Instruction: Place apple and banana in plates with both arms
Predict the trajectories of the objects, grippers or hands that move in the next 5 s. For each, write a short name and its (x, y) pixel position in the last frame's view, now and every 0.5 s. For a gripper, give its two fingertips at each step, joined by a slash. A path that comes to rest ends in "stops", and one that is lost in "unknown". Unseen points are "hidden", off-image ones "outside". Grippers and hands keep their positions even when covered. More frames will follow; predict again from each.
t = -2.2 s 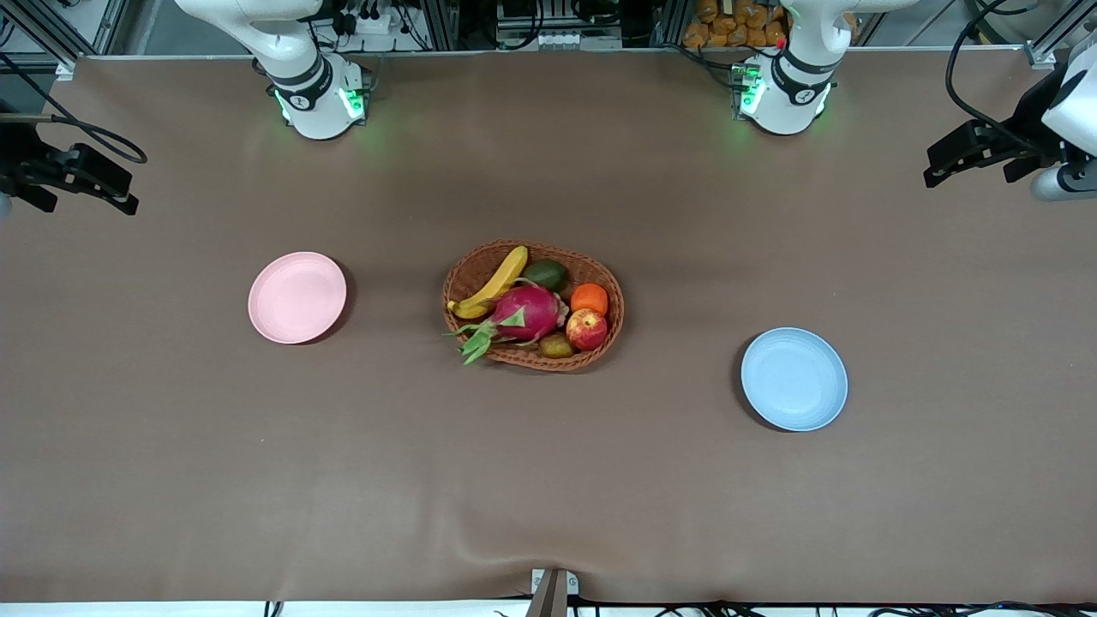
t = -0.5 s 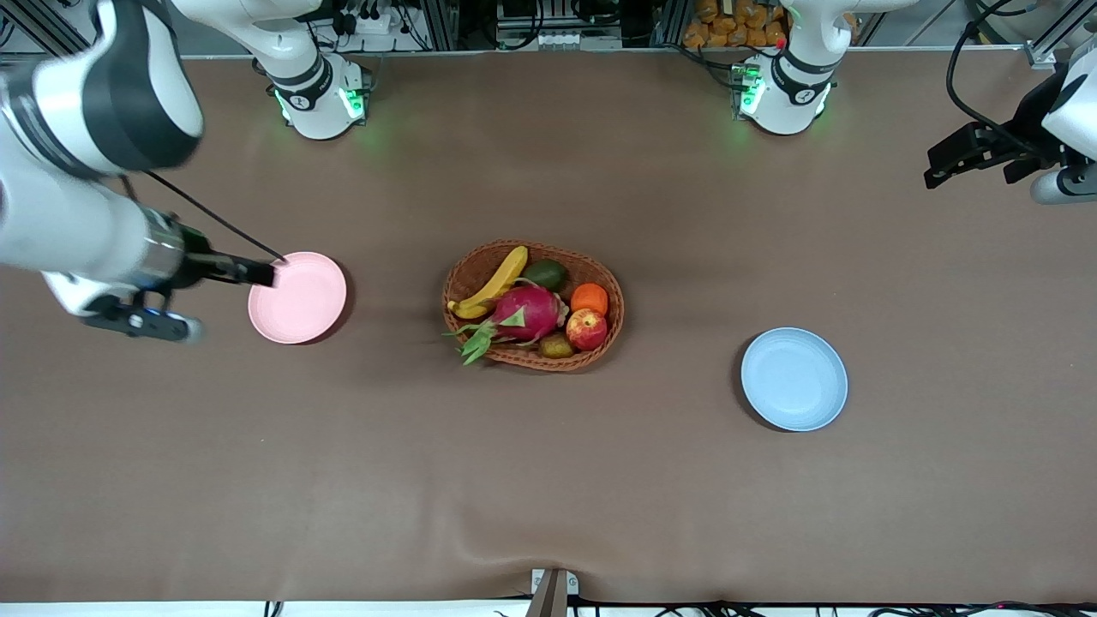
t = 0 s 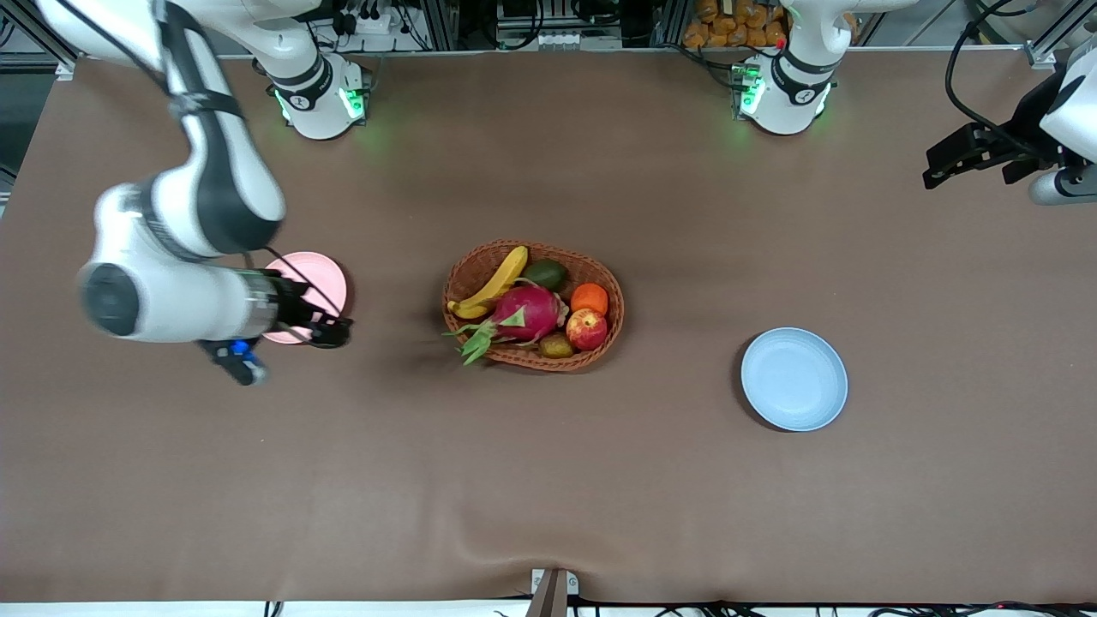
yellow banana: (492, 284) (492, 284) (492, 284) (492, 284) (492, 284) (493, 283) (493, 281) (487, 275) (403, 267) (312, 280) (285, 291)
robot's left gripper: (929, 183)/(1001, 177) (927, 185)/(999, 179) (925, 187)/(997, 181) (923, 189)/(994, 184) (921, 190)/(993, 185) (921, 191)/(992, 186) (920, 193)/(991, 187) (920, 193)/(991, 187) (919, 193)/(990, 188) (910, 201)/(980, 196) (903, 206)/(973, 202)
robot's right gripper: (310, 290)/(349, 323) (395, 293)/(424, 329) (415, 292)/(435, 318) (434, 294)/(450, 316) (442, 295)/(455, 313) (449, 298)/(457, 310) (452, 303)/(456, 310) (446, 297)/(450, 303) (360, 298)/(365, 302) (262, 321)/(269, 323) (262, 340)/(268, 340)

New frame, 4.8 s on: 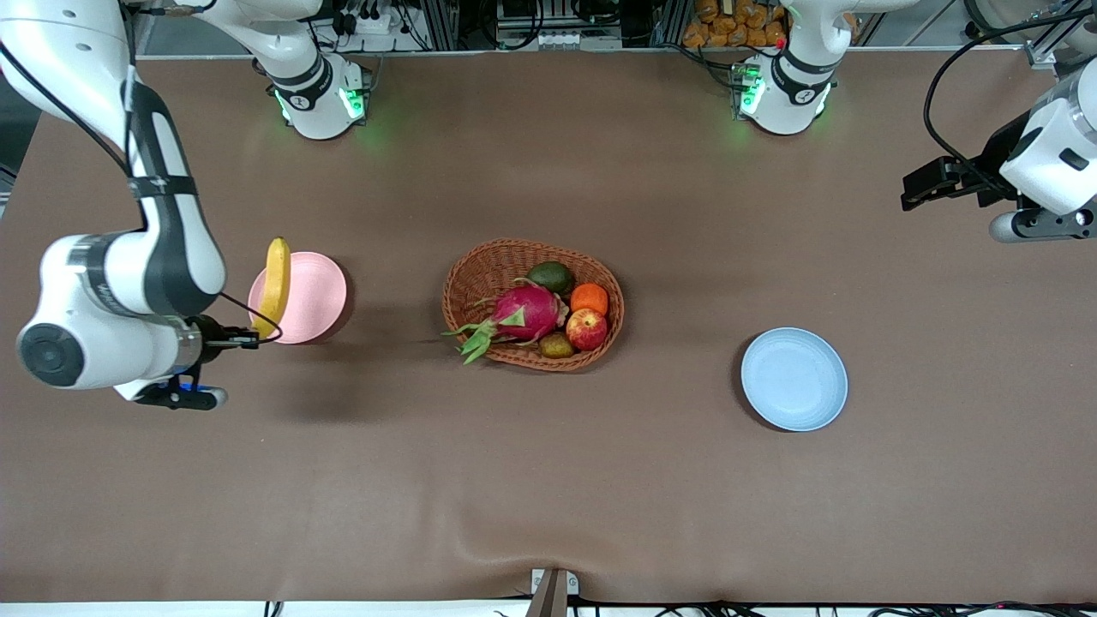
yellow banana: (272, 288) (297, 293) stops
robot's left gripper: (907, 204)/(976, 200) (900, 208)/(970, 203) (869, 222)/(937, 221) (786, 263)/(849, 260) (715, 291)/(774, 284) (623, 319)/(675, 307) (580, 338)/(625, 321) (573, 343)/(615, 324) (567, 340)/(608, 321) stops
robot's right gripper: (246, 333)/(252, 333) (271, 335)/(278, 335) (263, 333)/(287, 334) (228, 343)/(278, 345) (179, 353)/(238, 354) (75, 272)/(147, 276) (49, 184)/(124, 189) (45, 196)/(121, 202) (48, 197)/(124, 203) (60, 198)/(135, 202) (61, 200)/(136, 204)

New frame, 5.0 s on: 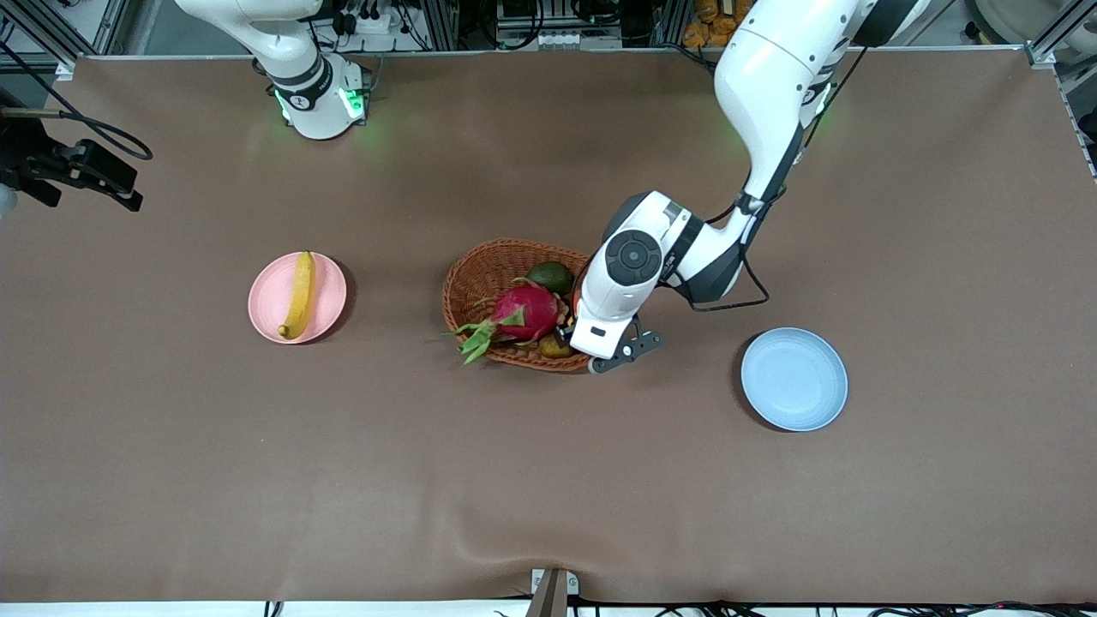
red apple: (586, 329) (617, 336) (686, 343) (770, 345) (819, 347) (813, 354) (804, 369) stops
robot's left gripper: (570, 341)/(603, 326) (596, 350)/(631, 332) (673, 356)/(710, 339) (755, 355)/(795, 342) (804, 355)/(840, 342) (800, 364)/(834, 351) (791, 377)/(824, 365) (788, 383)/(829, 369) (810, 386)/(856, 370) (845, 321)/(901, 307) (866, 242)/(931, 233)

